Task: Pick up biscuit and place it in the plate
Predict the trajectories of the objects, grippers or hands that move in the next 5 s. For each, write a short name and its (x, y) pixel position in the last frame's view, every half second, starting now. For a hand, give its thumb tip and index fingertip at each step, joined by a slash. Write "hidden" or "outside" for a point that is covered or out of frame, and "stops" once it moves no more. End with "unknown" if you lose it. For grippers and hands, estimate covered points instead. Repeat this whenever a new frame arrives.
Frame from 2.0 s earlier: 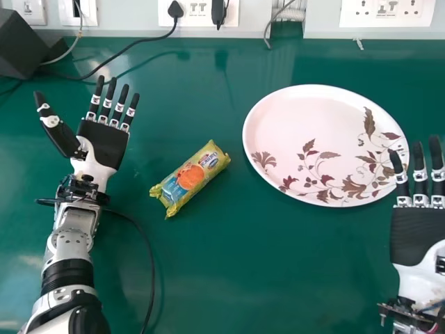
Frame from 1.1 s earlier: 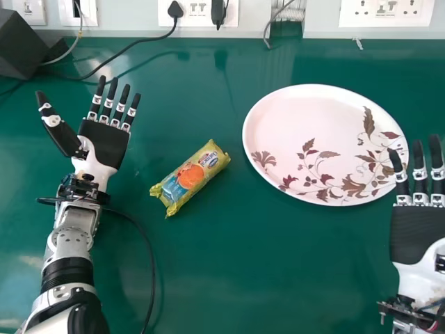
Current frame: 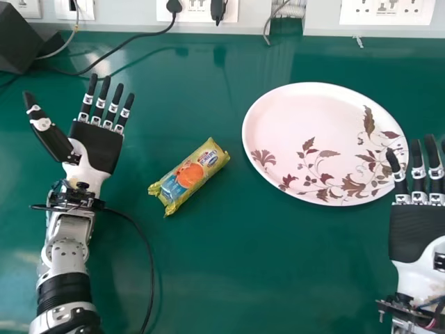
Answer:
left robot hand: (26, 93)/(95, 74) (16, 84)/(87, 61) (6, 76)/(80, 48) (0, 72)/(72, 31) (0, 73)/(68, 17) (0, 79)/(67, 10) (0, 86)/(72, 1) (3, 79)/(82, 0) (46, 109)/(92, 4) (88, 136)/(107, 9) (120, 146)/(138, 21)

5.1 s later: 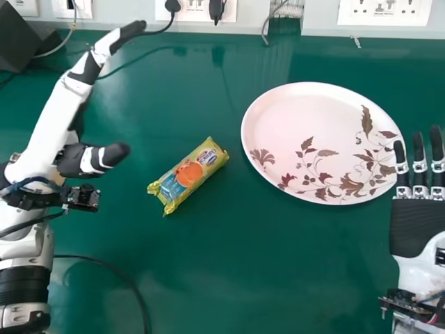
left robot hand: (127, 148)/(144, 24) (149, 153)/(157, 36) (171, 157)/(171, 48) (176, 160)/(171, 69) (178, 164)/(169, 82) (192, 172)/(179, 92) (212, 162)/(185, 94) (218, 152)/(182, 93) (214, 153)/(175, 100) (212, 160)/(173, 112) (213, 167)/(176, 123)
right robot hand: (444, 166)/(444, 129) (444, 166)/(444, 130) (444, 166)/(444, 131) (444, 166)/(444, 130) (444, 166)/(444, 130) (444, 166)/(444, 130) (444, 165)/(444, 129) (444, 163)/(444, 127) (444, 160)/(444, 123) (444, 157)/(444, 121) (444, 156)/(443, 120)

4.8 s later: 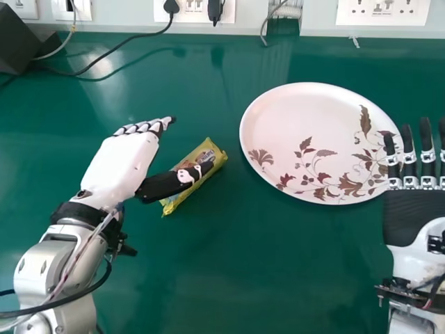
yellow biscuit packet: (189, 177) (189, 177) (189, 177) (189, 177) (189, 177) (194, 173) (197, 170) (198, 170) (195, 170) (190, 168) (187, 166)
left robot hand: (212, 164)/(175, 119) (214, 171)/(178, 129) (216, 178)/(182, 139) (214, 184)/(181, 149) (216, 184)/(183, 150) (219, 182)/(187, 148) (222, 183)/(191, 148) (221, 187)/(193, 150) (218, 179)/(190, 152) (211, 169)/(186, 148) (207, 163)/(184, 145)
right robot hand: (444, 156)/(443, 120) (444, 156)/(443, 120) (444, 157)/(442, 121) (444, 157)/(442, 121) (444, 157)/(442, 122) (444, 157)/(442, 122) (444, 157)/(442, 122) (444, 158)/(442, 124) (444, 161)/(444, 128) (444, 169)/(444, 135) (444, 176)/(444, 142)

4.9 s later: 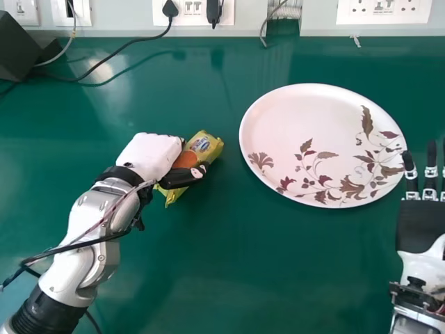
yellow biscuit packet: (187, 166) (187, 166) (188, 168) (191, 172) (196, 178) (197, 174) (198, 160) (210, 146) (227, 134) (244, 124) (262, 119)
left robot hand: (207, 164)/(184, 145) (207, 162)/(183, 144) (207, 160)/(182, 145) (210, 162)/(184, 148) (216, 167)/(190, 152) (219, 162)/(191, 146) (220, 148)/(192, 131) (232, 134)/(203, 116) (250, 123)/(220, 102) (267, 115)/(238, 92) (285, 111)/(258, 87)

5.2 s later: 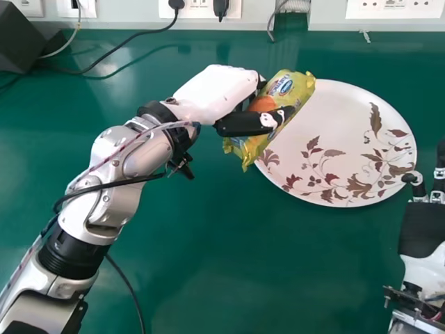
yellow biscuit packet: (269, 117) (282, 109) (295, 102) (307, 96) (316, 93) (325, 91) (329, 99) (334, 107) (332, 116) (330, 125) (328, 132)
left robot hand: (293, 109)/(266, 85) (306, 103)/(280, 78) (320, 96)/(293, 71) (332, 91)/(306, 65) (341, 88)/(316, 62) (350, 86)/(325, 60) (354, 96)/(331, 71) (358, 106)/(337, 82) (355, 116)/(336, 92) (352, 126)/(335, 102) (349, 134)/(333, 111)
right robot hand: (444, 181)/(444, 144) (444, 181)/(444, 144) (444, 181)/(444, 145) (444, 182)/(444, 145) (444, 182)/(444, 146) (444, 183)/(444, 147) (444, 185)/(444, 151) (444, 188)/(444, 154) (444, 189)/(444, 156) stops

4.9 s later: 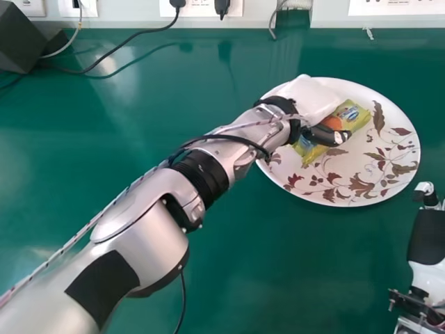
left robot hand: (350, 134)/(334, 110) (344, 137)/(329, 114) (342, 139)/(327, 116) (341, 140)/(327, 117) (339, 159)/(334, 115) (349, 158)/(345, 110) (355, 152)/(351, 100) (354, 139)/(349, 84) (348, 127)/(341, 71) (334, 118)/(325, 61) (319, 109)/(308, 51)
right robot hand: (444, 191)/(444, 160) (444, 191)/(444, 159) (444, 191)/(444, 157) (444, 190)/(444, 154) (444, 181)/(444, 143) (444, 177)/(444, 140) (444, 174)/(444, 137) (444, 171)/(444, 134) stops

